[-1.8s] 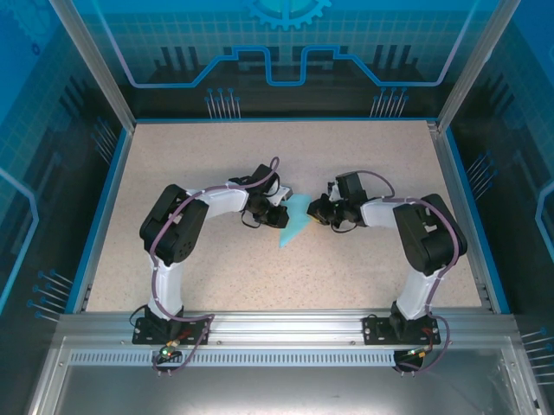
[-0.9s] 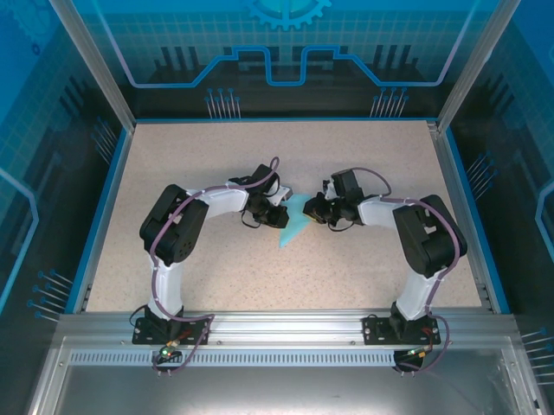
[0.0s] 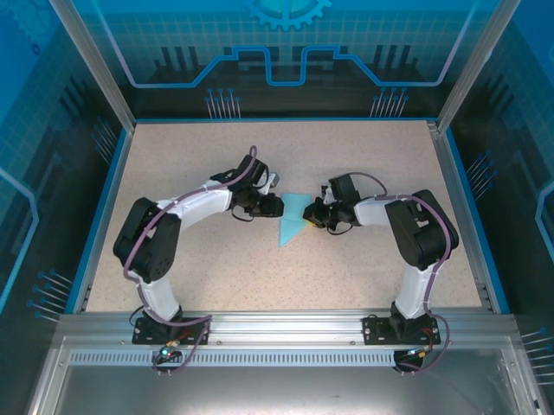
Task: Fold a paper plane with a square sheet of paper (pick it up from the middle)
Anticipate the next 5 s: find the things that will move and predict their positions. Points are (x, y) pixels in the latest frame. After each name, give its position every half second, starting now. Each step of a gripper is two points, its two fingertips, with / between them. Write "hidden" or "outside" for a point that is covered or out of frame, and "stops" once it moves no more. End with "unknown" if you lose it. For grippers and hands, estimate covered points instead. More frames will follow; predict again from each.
robot's left gripper: (274, 213)/(281, 213) (292, 231)/(296, 230) (288, 243)/(292, 241) (285, 242)/(288, 241) (285, 242)/(287, 241) (284, 242)/(287, 240) (280, 240)/(283, 239) (279, 239)/(282, 237) (285, 240)/(287, 239) (283, 244)/(285, 244) (280, 245)/(282, 245)
robot's right gripper: (303, 218)/(304, 219) (303, 218)/(304, 219) (303, 218)/(304, 219) (302, 218)/(304, 219) (286, 221)/(287, 222) (288, 226)/(288, 226) stops

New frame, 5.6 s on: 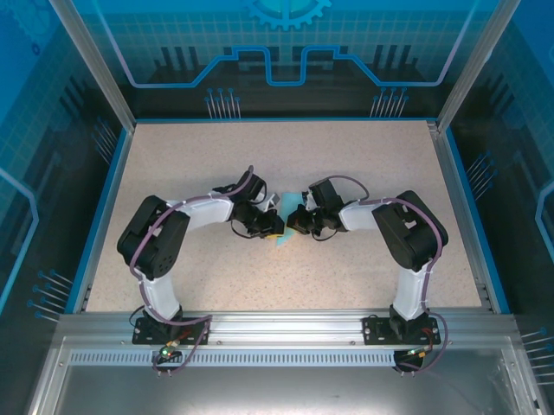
robot's left gripper: (281, 235)/(284, 235) (282, 236)/(284, 236) (282, 236)/(284, 236) (282, 236)/(283, 236) (282, 236)/(283, 236) (282, 236)/(283, 236) (282, 236)/(283, 236) (282, 236)/(284, 236) (277, 226)/(282, 225) (268, 220)/(273, 219) (269, 223)/(274, 222)
robot's right gripper: (287, 226)/(288, 226) (290, 221)/(292, 222) (292, 222)/(293, 223) (298, 222)/(299, 223) (307, 214)/(309, 215) (297, 222)/(298, 223) (287, 234)/(288, 234) (289, 236)/(290, 236) (286, 219)/(287, 219) (287, 227)/(288, 228) (285, 242)/(287, 242)

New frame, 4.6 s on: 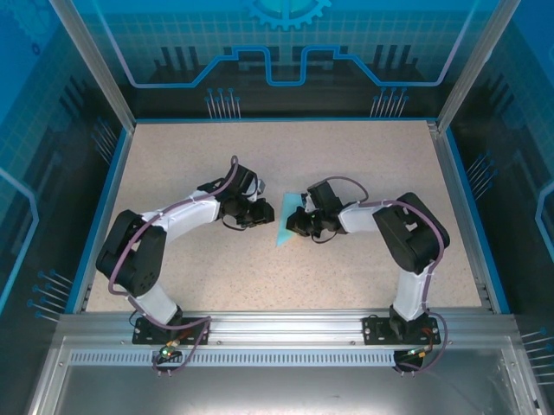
light blue folded paper: (293, 215) (293, 226) stops
robot's left gripper: (268, 221)/(273, 220) (271, 224)/(276, 222) (282, 237)/(285, 237) (281, 238)/(282, 238) (280, 239)/(282, 238) (277, 243)/(285, 242) (278, 250)/(289, 252) (279, 246)/(288, 249) (277, 247)/(284, 249) stops
robot's right gripper: (287, 229)/(288, 229) (286, 239)/(288, 240) (308, 236)/(313, 239) (303, 236)/(308, 239) (295, 232)/(300, 235) (294, 232)/(296, 233) stops

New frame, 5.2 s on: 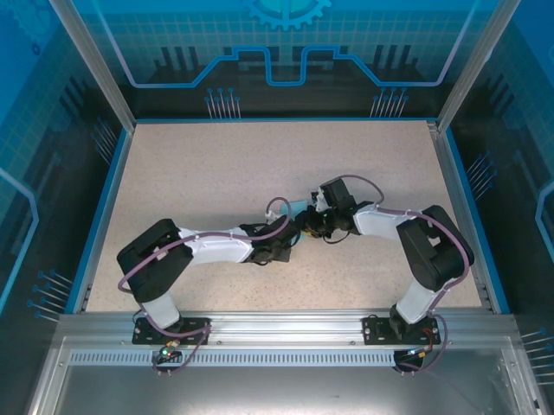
robot's right gripper: (294, 227)/(298, 229) (300, 218)/(305, 220) (284, 230)/(286, 230) (281, 225)/(283, 227) stops

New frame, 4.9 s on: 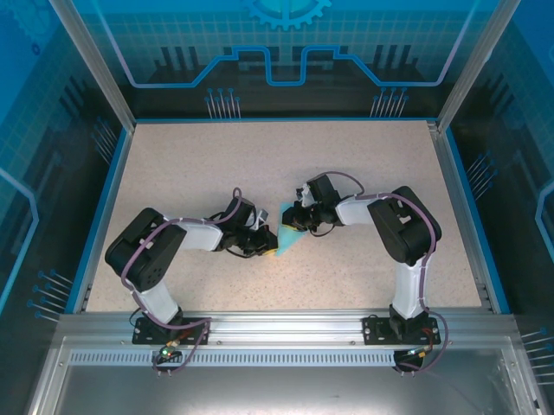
robot's left gripper: (278, 248)/(278, 248) (276, 250)/(280, 248) (275, 250)/(280, 247) (278, 248)/(280, 248) (274, 248)/(279, 246) (277, 250)/(277, 250) (277, 253)/(277, 253) (275, 255)/(277, 254) (283, 238)/(286, 237) (285, 245)/(288, 244) (284, 249)/(287, 248)

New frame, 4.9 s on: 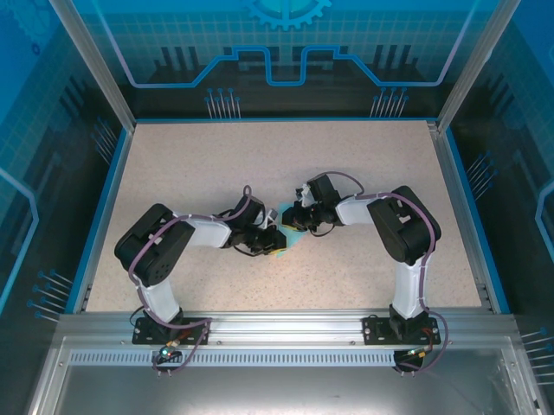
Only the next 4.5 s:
robot's left gripper: (284, 249)/(287, 248) (284, 250)/(286, 249) (281, 256)/(284, 255) (275, 257)/(278, 256) (283, 245)/(286, 244) stops

